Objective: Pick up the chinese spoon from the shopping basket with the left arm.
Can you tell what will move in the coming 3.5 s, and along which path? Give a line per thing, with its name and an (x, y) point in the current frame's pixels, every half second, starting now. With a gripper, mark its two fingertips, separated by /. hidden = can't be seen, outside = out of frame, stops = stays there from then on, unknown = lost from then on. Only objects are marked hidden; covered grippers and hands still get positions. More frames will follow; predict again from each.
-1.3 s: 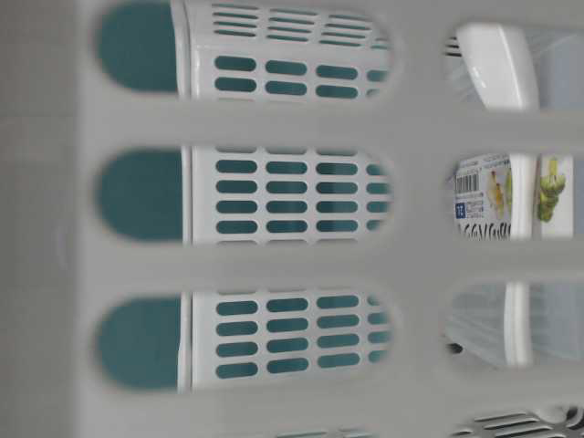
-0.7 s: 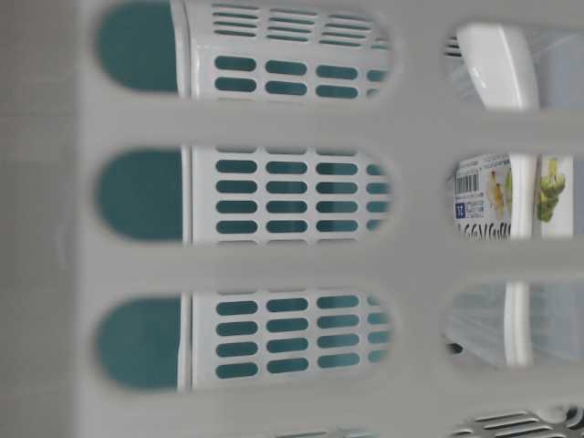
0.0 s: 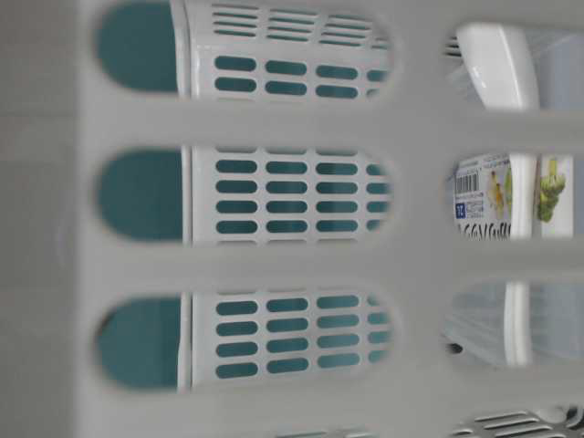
white chinese spoon: (511, 172) (511, 172) (514, 172) (527, 173) hidden hidden hidden hidden
black robot gripper: outside (332, 180)/(341, 197) (538, 165)/(542, 174) (566, 168)/(571, 190) outside outside outside outside

